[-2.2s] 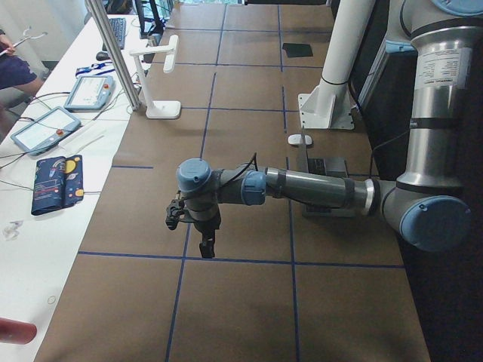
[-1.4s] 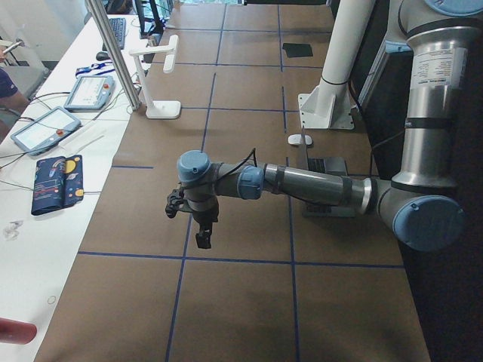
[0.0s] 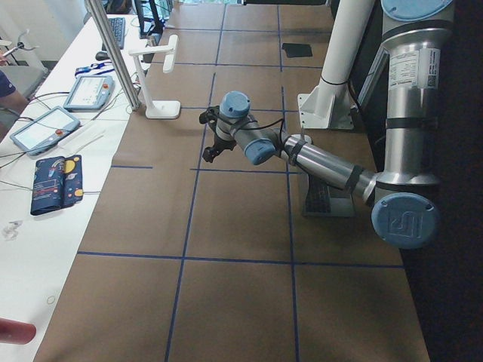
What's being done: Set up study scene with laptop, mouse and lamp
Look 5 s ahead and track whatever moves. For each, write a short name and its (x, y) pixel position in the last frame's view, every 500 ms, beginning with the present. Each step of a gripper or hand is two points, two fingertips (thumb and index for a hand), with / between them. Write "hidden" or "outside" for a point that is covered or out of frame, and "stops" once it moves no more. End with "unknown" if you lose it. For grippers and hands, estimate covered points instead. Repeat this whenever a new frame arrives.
grey laptop: (325, 182) (325, 182) (325, 182) (325, 182) (325, 182) (325, 182) (322, 182) (307, 182) (291, 180) (268, 167) (245, 153)
hand on the left: (5, 57)/(4, 63) outside outside outside (10, 59)/(12, 64) (21, 69)/(25, 76) (31, 78)/(36, 86) (30, 80)/(34, 87) (30, 82)/(33, 88) stops
hand on the right: outside outside outside outside (51, 43)/(49, 48) (50, 58)/(51, 62) (47, 72)/(51, 76) (37, 77)/(43, 81) (30, 80)/(36, 85) stops
robot's left gripper: (210, 164)/(228, 152) (250, 148)/(270, 140) (272, 145)/(295, 140) (287, 151)/(310, 147) (294, 156)/(316, 152) (295, 161)/(316, 156) (300, 162)/(309, 159) (294, 156)/(295, 155) (273, 153)/(274, 153) (253, 137)/(254, 137) (226, 121)/(228, 122)

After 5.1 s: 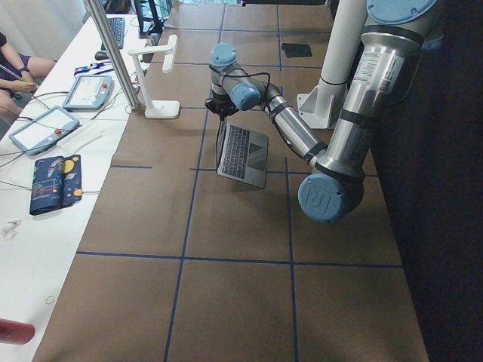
grey laptop: (240, 150) (225, 136) (210, 122) (207, 121) stops
robot's left gripper: (221, 118)/(222, 118) (205, 102)/(206, 102) (195, 93)/(196, 93) (190, 93)/(192, 94) (187, 94)/(193, 96) (176, 92)/(193, 95) (175, 113)/(196, 114) (177, 143)/(198, 138) (181, 189)/(200, 174) (191, 204)/(205, 185) (191, 203)/(204, 183)
robot's right gripper: (245, 6)/outside (245, 6)/outside (245, 6)/outside (245, 6)/outside (245, 6)/outside (245, 6)/outside (243, 6)/outside (241, 7)/(240, 0) (242, 16)/(241, 10) (253, 24)/(253, 18) (269, 31)/(269, 25)

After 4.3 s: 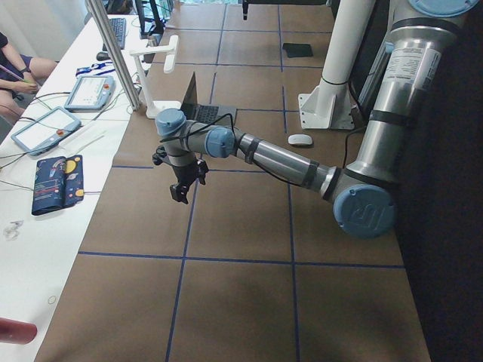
black mouse pad: (297, 50) (297, 50) (297, 50) (297, 50) (297, 50) (298, 50) (299, 51) (295, 52) (287, 54) (279, 56) (266, 61)
robot's left gripper: (188, 203)/(203, 186) (191, 204)/(204, 184) (191, 201)/(204, 181) (190, 196)/(203, 176) (191, 191)/(204, 172) stops
robot's right gripper: (246, 21)/(246, 14) (262, 28)/(262, 22) (275, 36)/(275, 30) (284, 45)/(284, 38) (288, 42)/(289, 37) (290, 45)/(290, 40) (290, 49)/(290, 44) (289, 48)/(289, 47) (287, 46)/(287, 46) (275, 48)/(275, 48) (258, 51)/(258, 51)

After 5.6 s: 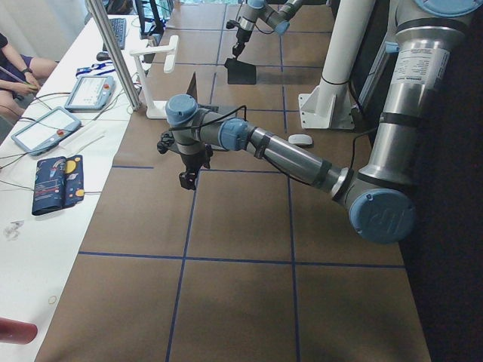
black mouse pad: (241, 72) (233, 78) (225, 84) (217, 90) stops
robot's left gripper: (194, 189)/(207, 169) (194, 189)/(207, 169) (195, 189)/(208, 169) (196, 187)/(208, 167) (206, 169)/(215, 149) (231, 150)/(240, 133) (258, 141)/(264, 125) (278, 139)/(280, 125) (298, 141)/(298, 128) (301, 144)/(301, 131) (301, 145)/(301, 133)
robot's right gripper: (234, 63)/(234, 62) (217, 75)/(217, 75) (211, 80)/(211, 80) (208, 78)/(211, 75) (208, 64)/(212, 55) (217, 37)/(216, 27) (230, 10)/(227, 1) outside outside stops

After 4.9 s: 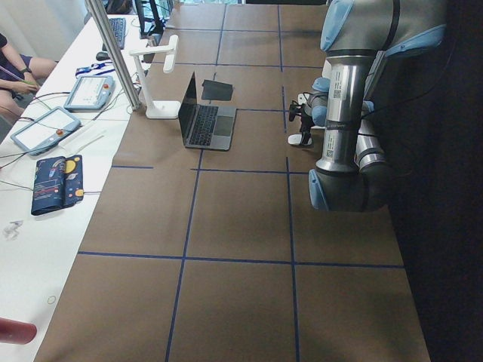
white computer mouse: (300, 140) (299, 137) (299, 134) (287, 122) (274, 108) (258, 100) (242, 92) (225, 84) (216, 82) (215, 86) (215, 86)
hand on the right: (34, 82)/(39, 87) (34, 82)/(39, 87) (34, 82)/(39, 87) (27, 79)/(33, 84) (20, 76)/(26, 81) (23, 78)/(28, 83) (25, 80)/(31, 84) stops
robot's left gripper: (301, 145)/(301, 133) (301, 145)/(301, 133) (300, 140)/(300, 131) (291, 131)/(292, 122) (277, 117)/(277, 108) (258, 105)/(259, 97) (239, 93)/(240, 85) (224, 86)/(225, 79) (216, 86)/(217, 79) (215, 84)/(218, 74) (213, 80)/(216, 69)

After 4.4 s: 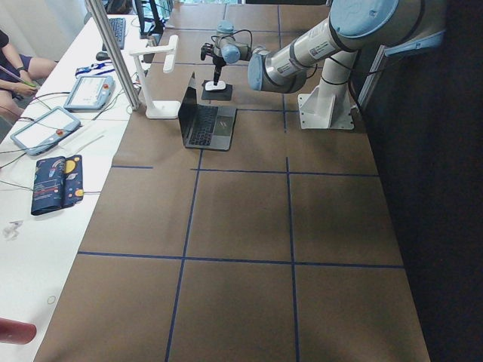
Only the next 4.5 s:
robot's left gripper: (216, 85)/(218, 75) (213, 80)/(216, 69) (216, 86)/(220, 75) (215, 108)/(222, 96) (201, 144)/(212, 131) (196, 197)/(209, 179) (211, 233)/(220, 210) (219, 251)/(228, 226) (224, 257)/(232, 232) (226, 255)/(234, 230)

